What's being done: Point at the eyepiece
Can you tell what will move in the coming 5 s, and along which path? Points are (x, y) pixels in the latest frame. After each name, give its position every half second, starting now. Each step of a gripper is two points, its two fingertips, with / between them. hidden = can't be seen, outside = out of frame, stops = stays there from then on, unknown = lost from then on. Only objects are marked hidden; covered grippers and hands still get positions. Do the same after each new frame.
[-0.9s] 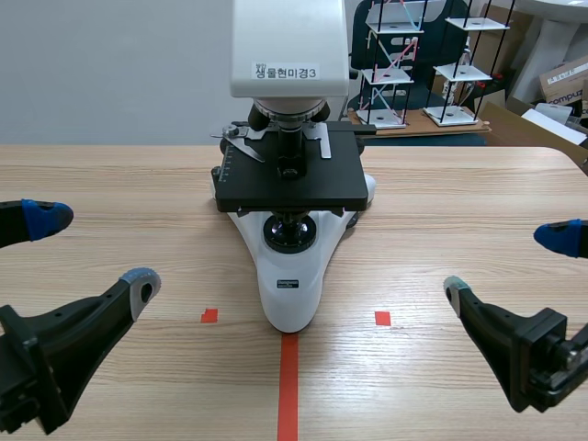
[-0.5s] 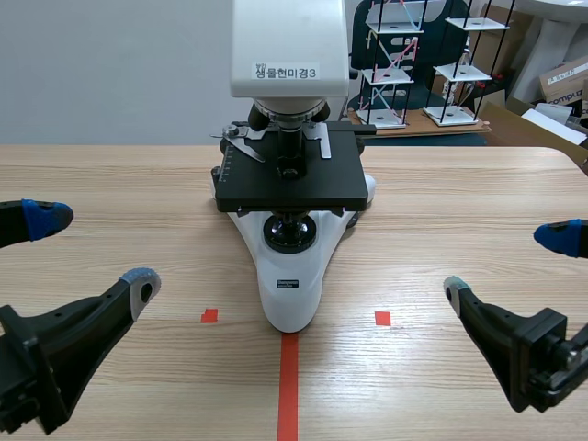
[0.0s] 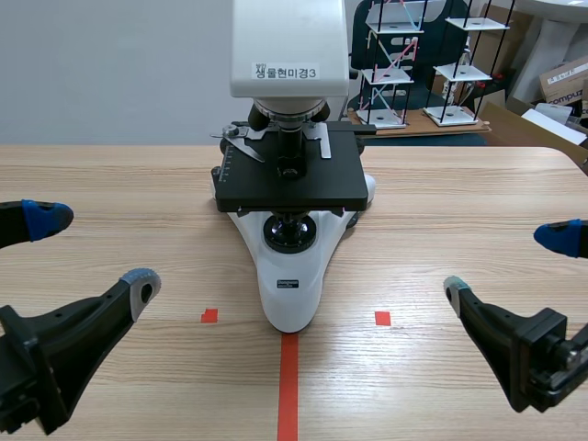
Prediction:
robot's right gripper: (467, 281)/(551, 233) (514, 227)/(536, 217) (557, 88)/(558, 88) outside outside outside outside stops

